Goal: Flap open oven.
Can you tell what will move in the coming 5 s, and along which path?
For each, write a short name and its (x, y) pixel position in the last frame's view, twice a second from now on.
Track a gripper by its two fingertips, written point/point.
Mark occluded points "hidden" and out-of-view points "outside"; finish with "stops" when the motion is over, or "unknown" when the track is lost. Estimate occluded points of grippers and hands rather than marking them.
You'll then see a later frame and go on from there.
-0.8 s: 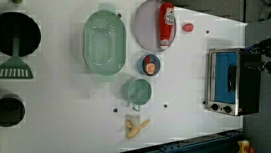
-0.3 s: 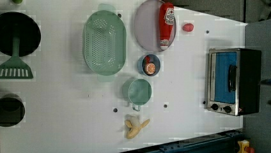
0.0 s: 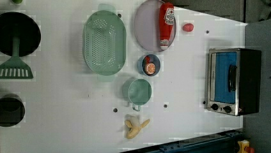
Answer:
blue oven door with black handle: (224, 78) (224, 78) (224, 78) (224, 78) (224, 78) (224, 78) (224, 78) (224, 78) (220, 77) (211, 77) (202, 77)
robot gripper: outside (254, 88)/(254, 86) (250, 90)/(250, 88) (244, 86)/(244, 84) (238, 83)/(238, 81) (234, 81)/(234, 79) (232, 80)/(232, 78) (230, 80)/(230, 77) (222, 78)/(222, 76) (205, 79)/(205, 77) (192, 80)/(192, 78)

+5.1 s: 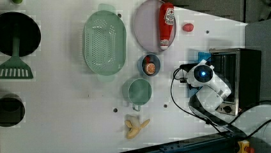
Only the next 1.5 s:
robot gripper: (191, 80)/(191, 78) (190, 73)/(190, 70) (224, 65)/(224, 63) (254, 72)/(254, 70)

